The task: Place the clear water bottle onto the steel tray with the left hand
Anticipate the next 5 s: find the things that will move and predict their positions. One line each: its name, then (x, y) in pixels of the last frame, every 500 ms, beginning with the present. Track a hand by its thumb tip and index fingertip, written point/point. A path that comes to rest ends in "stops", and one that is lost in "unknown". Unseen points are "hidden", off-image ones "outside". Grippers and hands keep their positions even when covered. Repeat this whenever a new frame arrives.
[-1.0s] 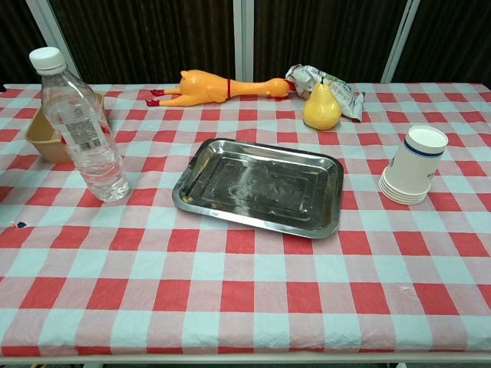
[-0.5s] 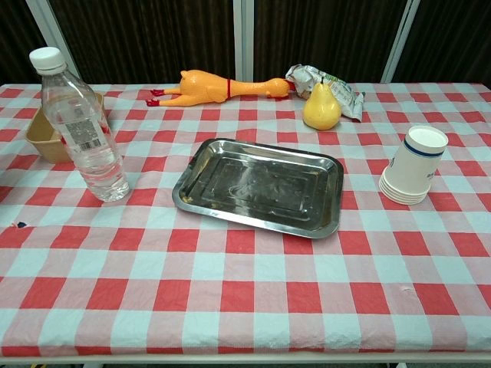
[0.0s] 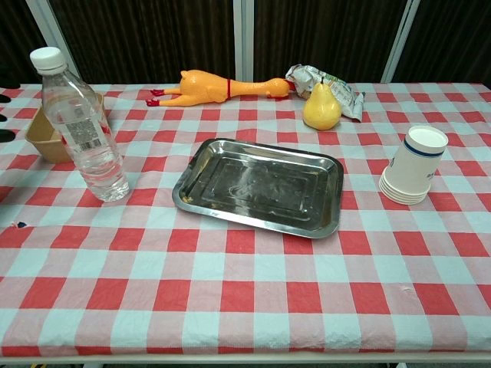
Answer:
clear water bottle: (82, 130) (84, 129) (82, 130) (82, 130) (89, 123) (94, 57) (92, 79) (103, 69) (114, 48) (105, 40) (110, 46)
left robot hand: (13, 136)/(18, 84) (61, 123)/(53, 64) (91, 136)/(87, 76) (92, 136)/(101, 94) (106, 110)/(103, 87) (110, 31)/(104, 8) (110, 61)/(104, 35) (120, 48)/(115, 21) (130, 24)/(124, 1) (121, 15)/(114, 0) (127, 24)/(120, 1)

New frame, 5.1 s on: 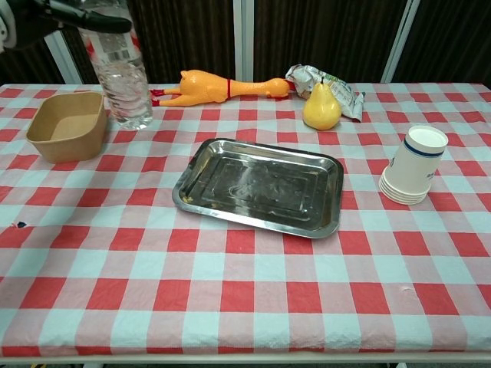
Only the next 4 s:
clear water bottle: (111, 48) (148, 64) (216, 77) (220, 105) (217, 123) (222, 131) stops
left robot hand: (129, 26)/(122, 2) (166, 44)/(160, 18) (238, 54)/(228, 32) (244, 93)/(234, 66) (242, 115)/(232, 87) (243, 112)/(236, 50) (248, 72)/(238, 6) outside outside

